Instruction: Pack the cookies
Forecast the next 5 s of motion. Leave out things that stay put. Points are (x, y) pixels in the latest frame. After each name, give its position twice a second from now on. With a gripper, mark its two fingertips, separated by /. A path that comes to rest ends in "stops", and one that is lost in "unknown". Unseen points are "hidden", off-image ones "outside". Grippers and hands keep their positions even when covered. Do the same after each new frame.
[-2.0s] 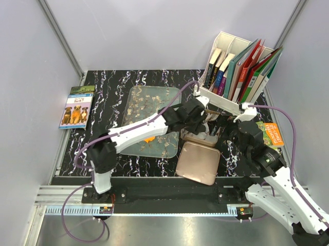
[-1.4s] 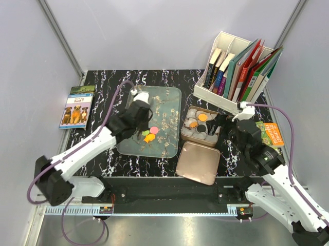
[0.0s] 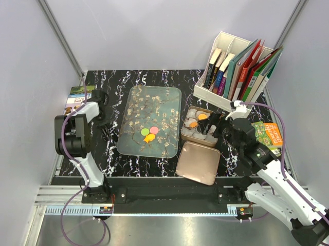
rose-gold tin lid: (198, 163) (198, 163) (198, 163) (198, 163) (198, 163) (198, 163) (198, 163) (198, 163) (201, 167) (202, 163) (201, 139)
robot's left gripper: (101, 127)/(106, 126) (95, 123)/(107, 117) (100, 121)/(111, 116) (138, 125)/(155, 122) (156, 141)/(168, 138) (175, 152)/(183, 155) (169, 163)/(172, 165) (173, 166)/(177, 168) (179, 167)/(179, 167) (176, 163)/(176, 163) (175, 136)/(175, 136)
robot's right gripper: (199, 121)/(215, 122) (198, 122)/(214, 123) (198, 122)/(214, 123) (198, 123)/(214, 125) (200, 121)/(215, 125) (201, 123)/(217, 126) (201, 124)/(216, 128) (201, 126)/(216, 129) (202, 126)/(217, 130) (202, 122)/(217, 126) (206, 107)/(222, 110)

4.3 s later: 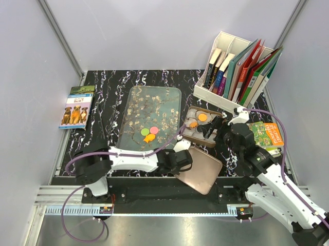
rose-gold tin lid: (198, 170) (208, 151) (191, 120) (180, 103) (177, 100) (175, 102) (174, 103) (174, 107) (172, 111) (180, 104) (196, 98)
robot's left gripper: (176, 167)/(176, 167) (181, 147)/(181, 147) (158, 117)/(158, 117) (159, 102)/(159, 102) (156, 100)/(156, 100) (154, 103)/(154, 103) (152, 103)/(152, 103) (152, 108)/(152, 108) (150, 103)/(152, 103) (142, 91)/(148, 90) (139, 98)/(154, 94)
robot's right gripper: (202, 126)/(217, 130) (205, 108)/(221, 112) (207, 104)/(224, 106) (204, 102)/(226, 98) (191, 105)/(209, 90) (171, 127)/(180, 109) (165, 132)/(172, 115) (169, 123)/(174, 113) (172, 118)/(174, 115) (181, 108)/(183, 107) (212, 91)/(214, 91)

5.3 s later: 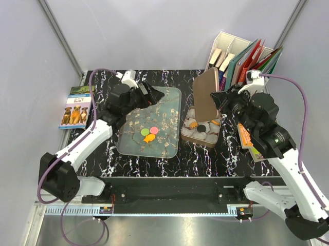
rose-gold tin lid: (206, 95) (202, 99) (200, 100) (200, 99) (200, 101) (200, 101) (201, 101) (204, 103) (205, 109) (205, 115) (204, 126)
robot's left gripper: (151, 97)/(163, 94) (148, 95)/(159, 92) (164, 103)/(173, 100) (167, 106)/(174, 103) (173, 102)/(176, 100) (181, 103)/(183, 103) (182, 102)/(183, 101) (187, 97)/(188, 97) (187, 104)/(188, 104) (188, 108)/(190, 107) (183, 113)/(183, 113)
robot's right gripper: (212, 93)/(214, 93) (213, 92)/(213, 93) (216, 93)/(216, 93) (216, 95)/(216, 96) (216, 96)/(216, 97) (216, 96)/(216, 97) (216, 98)/(216, 99) (218, 106)/(222, 109) (221, 110)/(222, 111) (222, 119)/(222, 119) (220, 127)/(221, 127)

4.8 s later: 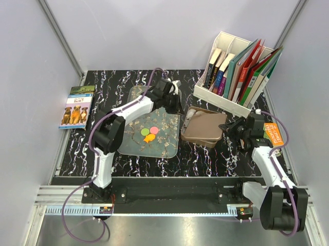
rose-gold tin lid: (205, 126) (203, 125) (209, 126) (216, 126) (210, 122) (203, 119) (198, 119) (208, 121) (207, 119) (202, 113) (201, 112)
square cookie tin with paper cups: (201, 127) (201, 127) (209, 129) (215, 130) (210, 126) (202, 123) (198, 122) (207, 124) (207, 123) (202, 117) (202, 117)
robot's left gripper: (184, 114)/(184, 114) (183, 112)/(184, 112) (182, 113)/(184, 113) (184, 114)/(186, 114) (193, 117)/(195, 117) (193, 115)/(196, 115) (194, 112)/(196, 112) (193, 115)/(195, 115) (195, 117)/(197, 117) (189, 123)/(194, 123) (189, 123)/(195, 123)
robot's right gripper: (221, 127)/(221, 128) (219, 127)/(219, 127) (216, 123)/(224, 132) (221, 125)/(231, 135) (221, 124)/(228, 132) (208, 119)/(215, 125) (200, 116)/(211, 124) (209, 121)/(223, 129) (208, 119)/(223, 127) (201, 112)/(214, 119) (195, 115)/(207, 121)

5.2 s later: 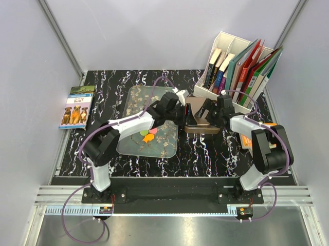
robot's left gripper: (191, 123)/(197, 123) (194, 122)/(199, 122) (185, 110)/(189, 110) (168, 110)/(170, 109) (169, 114)/(170, 113) (175, 113)/(176, 112) (180, 112)/(181, 111) (182, 112)/(183, 111) stops
robot's right gripper: (196, 115)/(209, 122) (205, 117)/(220, 124) (214, 115)/(230, 122) (228, 117)/(228, 117) (233, 117)/(233, 117) (229, 120)/(229, 120) (226, 121)/(226, 121) (225, 121)/(225, 121) (228, 112)/(228, 112) (226, 119)/(226, 119) (223, 120)/(223, 120)

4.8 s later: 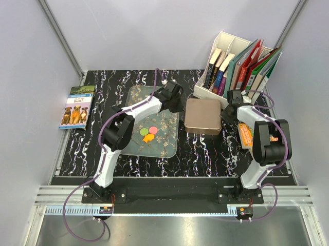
robot's left gripper: (183, 110)/(184, 110) (184, 111)/(185, 111) (185, 113)/(186, 112) (184, 113)/(185, 113) (177, 113)/(179, 112) (174, 103)/(177, 102) (188, 106)/(191, 105) (190, 109)/(192, 109) (190, 109)/(192, 109) (189, 112)/(192, 112) (190, 114)/(192, 113)
robot's right gripper: (224, 120)/(224, 120) (226, 121)/(226, 121) (224, 124)/(224, 124) (221, 123)/(221, 123) (224, 121)/(224, 121) (227, 100)/(227, 100) (219, 105)/(219, 105) (220, 106)/(220, 107) (223, 102)/(225, 105) (221, 115)/(221, 115) (216, 120)/(216, 120)

